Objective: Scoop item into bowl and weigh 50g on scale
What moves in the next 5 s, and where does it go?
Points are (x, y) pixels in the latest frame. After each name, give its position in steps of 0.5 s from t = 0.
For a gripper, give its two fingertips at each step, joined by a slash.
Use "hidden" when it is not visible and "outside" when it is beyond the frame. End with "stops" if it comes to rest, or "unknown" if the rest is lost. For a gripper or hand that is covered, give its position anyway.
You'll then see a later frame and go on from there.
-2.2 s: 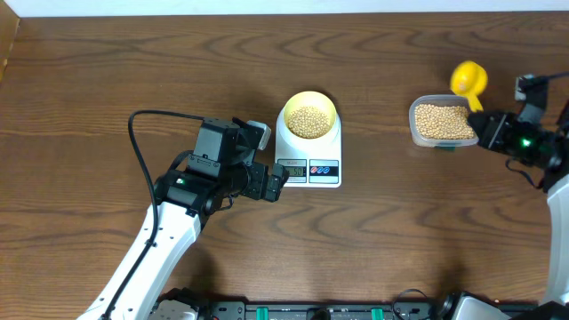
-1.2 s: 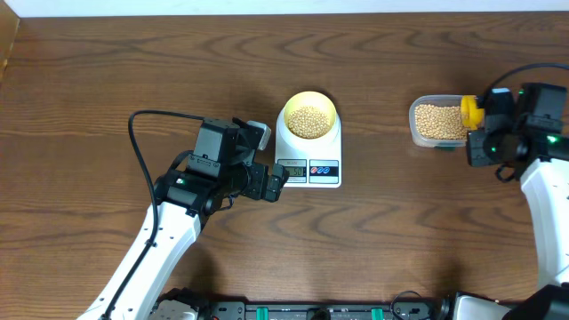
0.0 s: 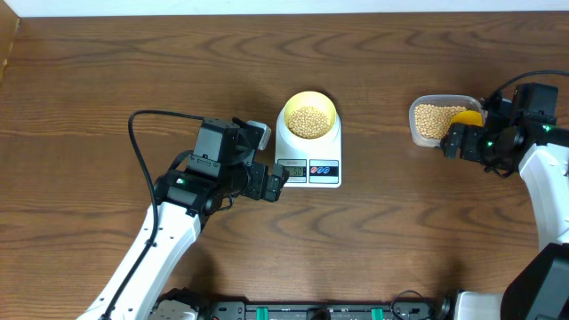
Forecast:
robot's right gripper: (443, 143)/(485, 152) (473, 139)/(522, 154) (478, 119)/(529, 134) (483, 109)/(539, 116) (469, 149)/(522, 154) (464, 165)/(516, 171) (464, 165)/(517, 171) (456, 167)/(516, 163) (444, 178)/(502, 174) (440, 184)/(496, 181) (436, 177)/(491, 175)

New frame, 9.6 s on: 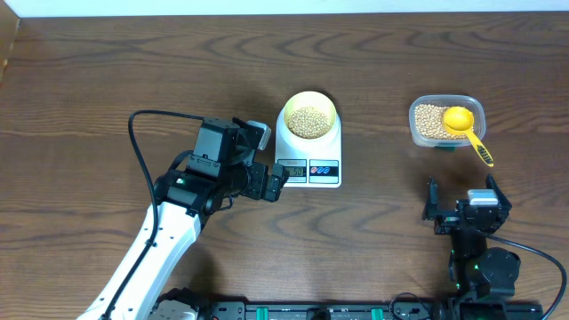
robot's left gripper: (248, 162)/(287, 175) (250, 157)/(288, 171) (236, 153)/(277, 168) (202, 151)/(249, 168) (183, 152)/(233, 164) (170, 157)/(221, 165) (168, 162)/(219, 169) (164, 165)/(217, 172) (165, 168)/(217, 174) (169, 170)/(219, 176) (171, 179)/(217, 180)

